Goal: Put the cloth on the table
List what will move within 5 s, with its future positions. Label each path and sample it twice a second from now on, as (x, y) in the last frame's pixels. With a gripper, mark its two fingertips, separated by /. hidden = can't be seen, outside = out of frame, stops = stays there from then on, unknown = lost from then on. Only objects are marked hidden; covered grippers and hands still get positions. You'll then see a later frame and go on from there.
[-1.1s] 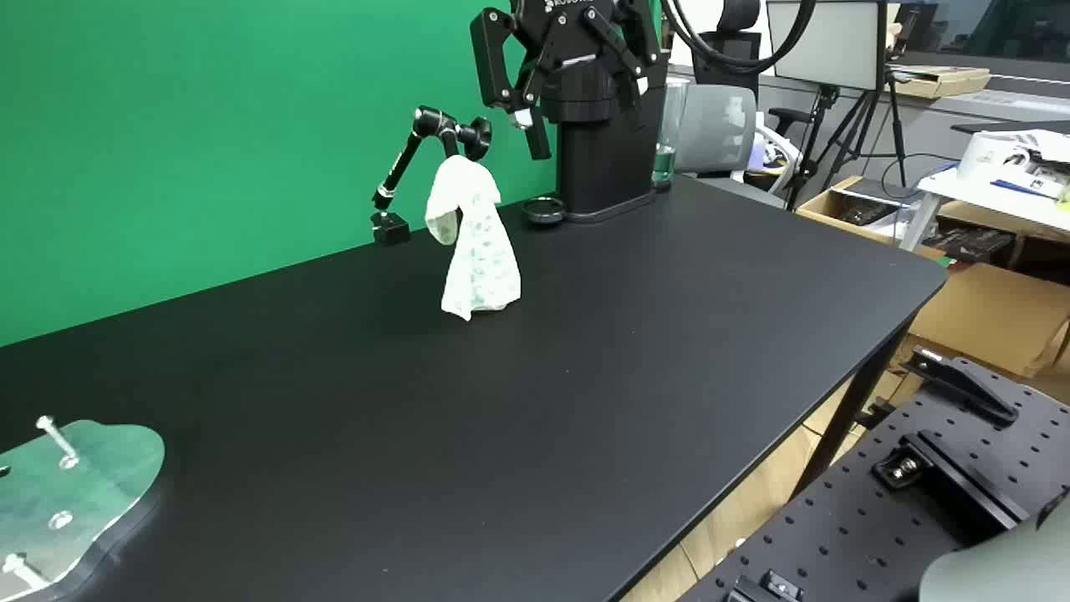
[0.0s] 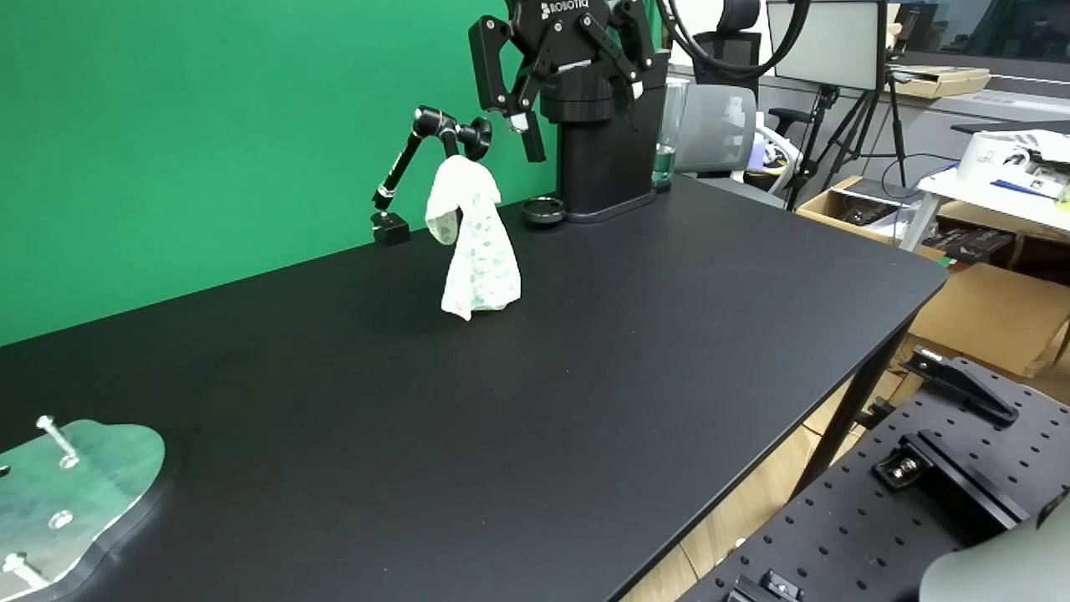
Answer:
white patterned cloth: (476, 241) (476, 241) (476, 241) (477, 241) (477, 242) (478, 244) (485, 250) (494, 259) (504, 268) (516, 266) (531, 258)
black robot gripper: (537, 159)/(630, 124) (496, 168)/(585, 143) (455, 178)/(540, 161) (433, 188)/(505, 179) (446, 200)/(492, 194) (460, 212)/(478, 209) (487, 230)/(495, 229) (521, 252)/(528, 250) (555, 274)/(561, 272) (576, 266)/(583, 265) (589, 245)/(597, 245)

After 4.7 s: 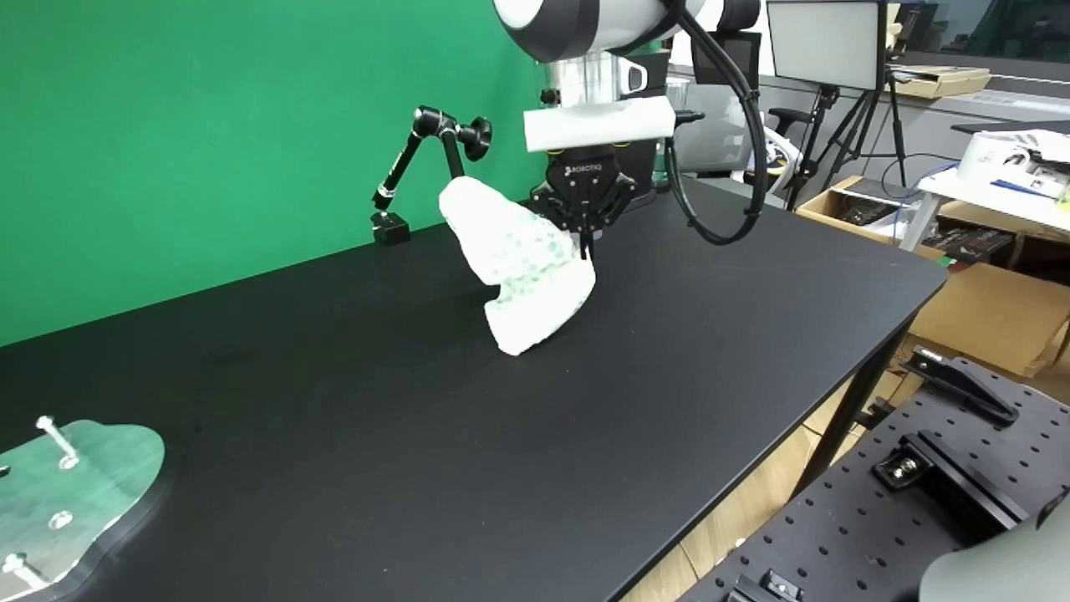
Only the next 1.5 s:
white patterned cloth: (522, 263) (538, 254) (572, 260) (602, 268)
black robot gripper: (583, 258)/(592, 258) (595, 234)/(602, 234) (599, 218)/(607, 218) (600, 207)/(610, 207)

